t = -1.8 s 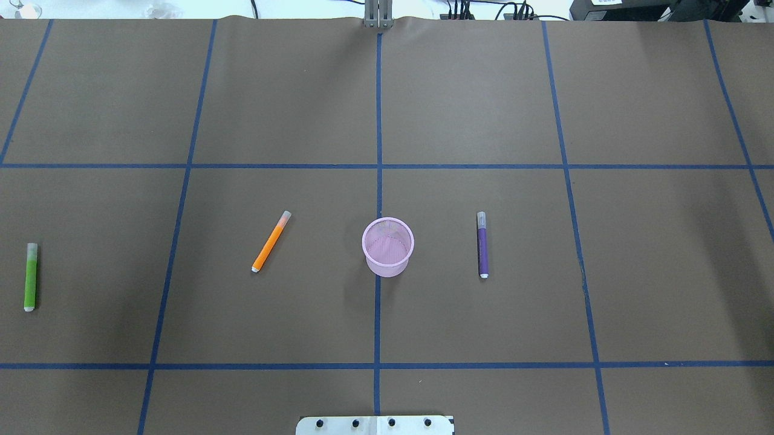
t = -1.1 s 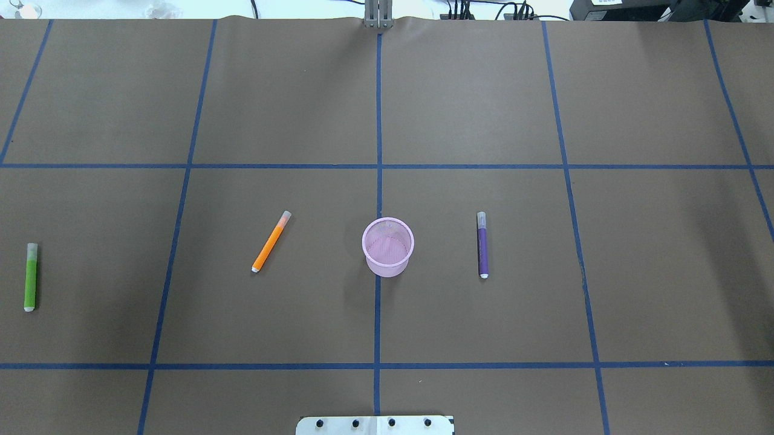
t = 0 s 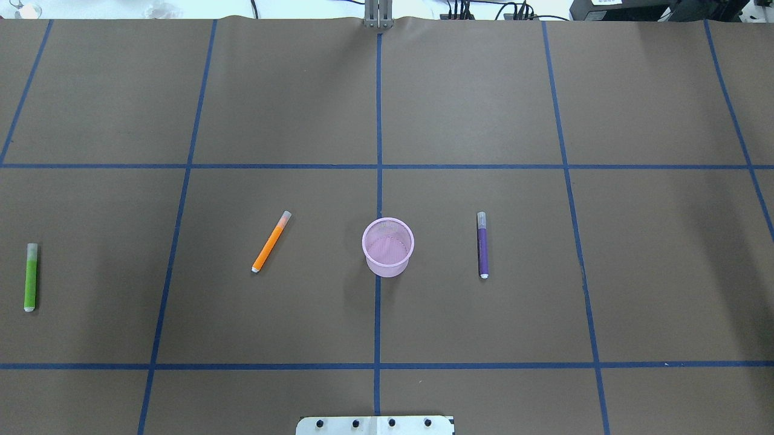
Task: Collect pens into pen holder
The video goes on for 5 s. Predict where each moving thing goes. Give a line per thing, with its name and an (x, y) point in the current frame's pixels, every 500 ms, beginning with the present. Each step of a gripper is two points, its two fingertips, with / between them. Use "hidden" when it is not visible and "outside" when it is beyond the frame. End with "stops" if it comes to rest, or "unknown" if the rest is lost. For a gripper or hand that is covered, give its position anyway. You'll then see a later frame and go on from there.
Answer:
robot's left gripper: outside outside/(2, 195) outside/(26, 224) (3, 247)/(50, 243) (12, 253)/(54, 250) (16, 254)/(50, 251) (21, 254)/(47, 253) stops

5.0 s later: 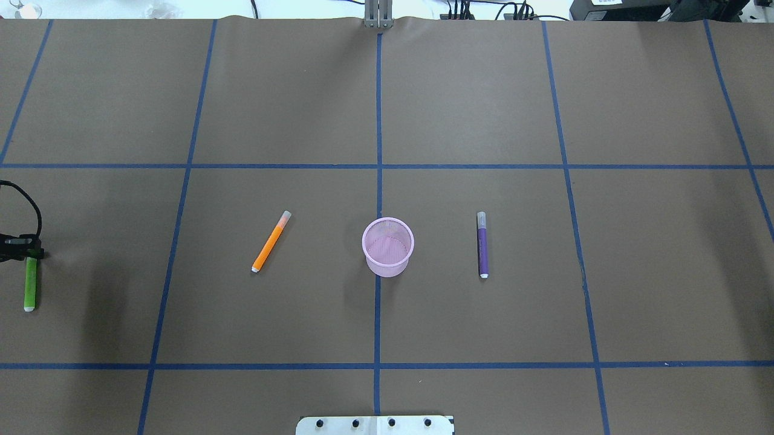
green pen: (30, 277) (30, 277) (30, 277) (29, 278) (30, 256) (30, 231) (45, 172) (68, 101) (97, 60) (151, 62) (156, 64)
robot's left gripper: (24, 255)/(42, 254) (25, 255)/(42, 254) (26, 256)/(43, 255) (28, 256)/(41, 255) (33, 253)/(41, 252) (30, 223)/(38, 222) (39, 144)/(47, 143) (64, 75)/(72, 74) (93, 23)/(102, 22) (147, 31)/(155, 31) (158, 37)/(167, 37)

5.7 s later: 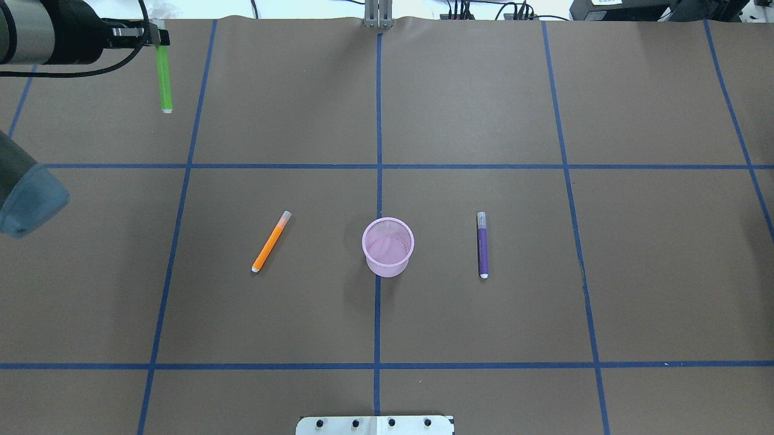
green pen: (163, 66) (163, 66) (163, 66) (164, 66) (190, 71) (270, 104) (342, 141) (382, 158) (398, 174) (388, 187) (386, 202)
robot's left gripper: (159, 37)/(168, 37) (159, 37)/(168, 37) (159, 37)/(168, 37) (160, 37)/(168, 37) (181, 39)/(189, 40) (275, 75)/(284, 76) (355, 121)/(364, 122) (393, 134)/(402, 135) (396, 148)/(404, 150) (384, 158)/(392, 160) (385, 176)/(393, 178)

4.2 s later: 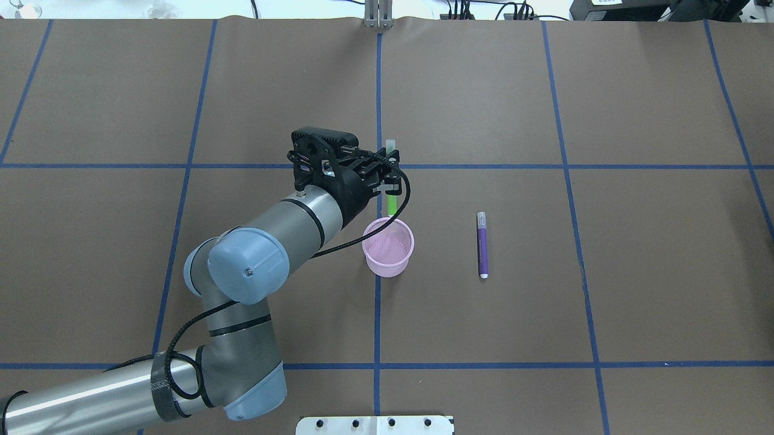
green pen: (392, 180) (385, 192) (387, 210) (390, 229) (392, 240) stops
robot's left gripper: (390, 152)/(399, 154) (382, 165)/(390, 166) (383, 182)/(391, 184) (378, 194)/(386, 196) (379, 198)/(398, 203) (372, 196)/(407, 205) (353, 184)/(390, 194) (317, 176)/(357, 183) (289, 169)/(329, 176) (276, 173)/(316, 183) (265, 184)/(304, 198)

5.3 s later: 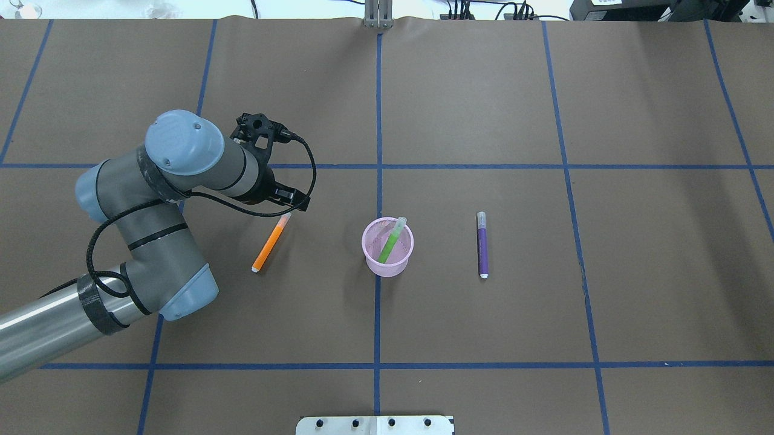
orange pen: (271, 242) (271, 242) (271, 242) (271, 242) (272, 242) (272, 239) (272, 235) (261, 202) (244, 172) (234, 159) (229, 154)
yellow pen: hidden (751, 80) (730, 85) (698, 93) (678, 100) (660, 100) (644, 97) (583, 99) (487, 126) (421, 161) (379, 196)
robot's left gripper: (264, 192)/(303, 206) (265, 203)/(303, 217) (268, 216)/(305, 230) (271, 222)/(302, 233) (275, 224)/(298, 233) (280, 230)/(286, 232) (278, 220)/(285, 222) (267, 184)/(274, 185) (250, 153)/(257, 154) (239, 134)/(246, 137) (236, 134)/(243, 137)
robot's right gripper: outside (768, 58)/(773, 55) (722, 70)/(727, 67) (695, 76)/(700, 74) (674, 84)/(679, 81) (660, 85)/(665, 82) (641, 79)/(646, 77) (582, 81)/(587, 79) (479, 100)/(485, 98) (398, 150)/(405, 146) (368, 180)/(376, 176)

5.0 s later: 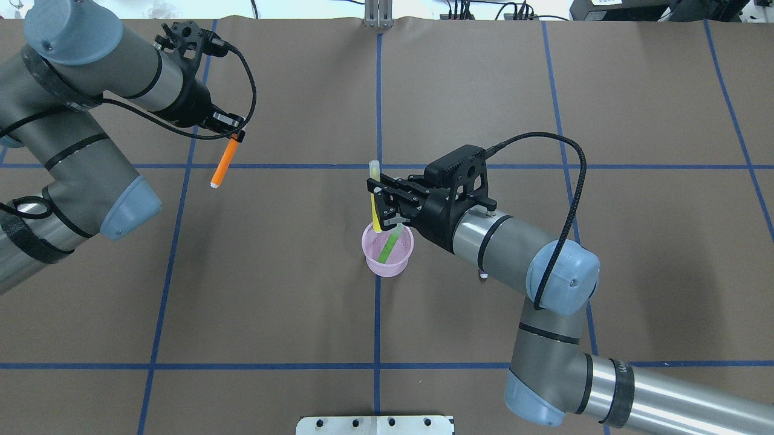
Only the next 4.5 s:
orange pen: (229, 153) (228, 153) (227, 152) (227, 133) (227, 97) (216, 68) (240, 95) (291, 140) (321, 161) (352, 182)
yellow pen: (376, 198) (379, 215) (378, 233) (381, 243) (388, 240) stops
robot's left gripper: (236, 134)/(243, 137) (235, 136)/(242, 138) (235, 135)/(242, 138) (231, 122)/(239, 125) (233, 80)/(241, 83) (207, 36)/(216, 38) (236, 73)/(244, 74) (287, 125)/(295, 126) (339, 160)/(347, 161) (354, 167)/(361, 169)
robot's right gripper: (368, 182)/(376, 178) (370, 201)/(377, 197) (365, 213)/(383, 204) (359, 219)/(400, 197) (391, 186)/(433, 166) (456, 161)/(499, 149) (495, 168)/(540, 162) (509, 169)/(555, 168) (492, 168)/(538, 175) (467, 179)/(512, 187)

